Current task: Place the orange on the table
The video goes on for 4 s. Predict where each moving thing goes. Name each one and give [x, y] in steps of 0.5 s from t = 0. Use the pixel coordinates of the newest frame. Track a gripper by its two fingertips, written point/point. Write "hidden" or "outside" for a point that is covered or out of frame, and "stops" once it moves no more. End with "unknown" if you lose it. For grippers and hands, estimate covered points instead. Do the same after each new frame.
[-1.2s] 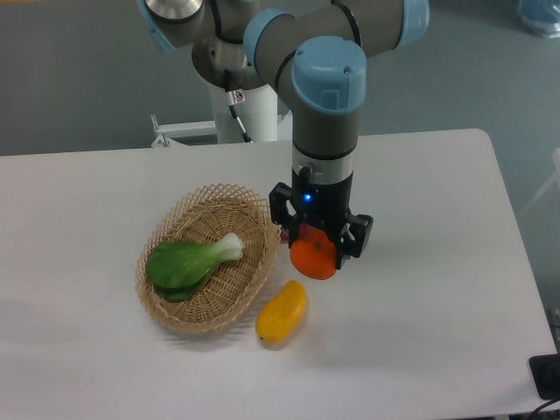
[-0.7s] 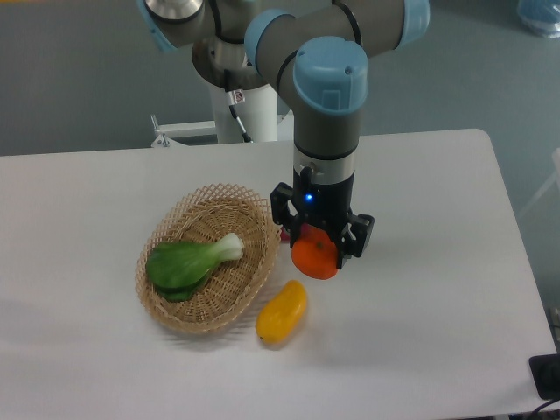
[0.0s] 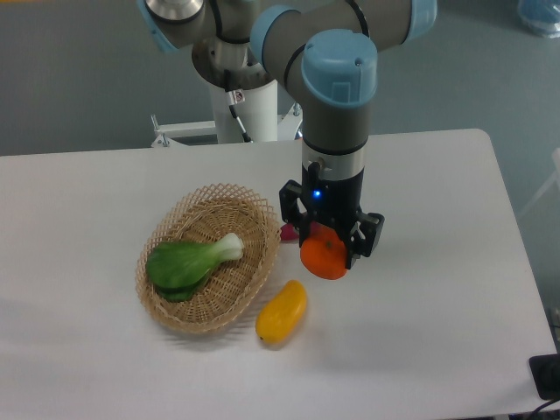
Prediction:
orange: [326, 255] [355, 257] [357, 263] [357, 267] [351, 267] stops
gripper: [347, 265]/[307, 246] [379, 269]/[340, 249] [388, 286]/[353, 265] [372, 273]/[339, 254] [366, 275]/[335, 257] [370, 276]/[333, 254] [400, 283]/[354, 259] [440, 265]/[386, 241] [472, 208]/[420, 179]

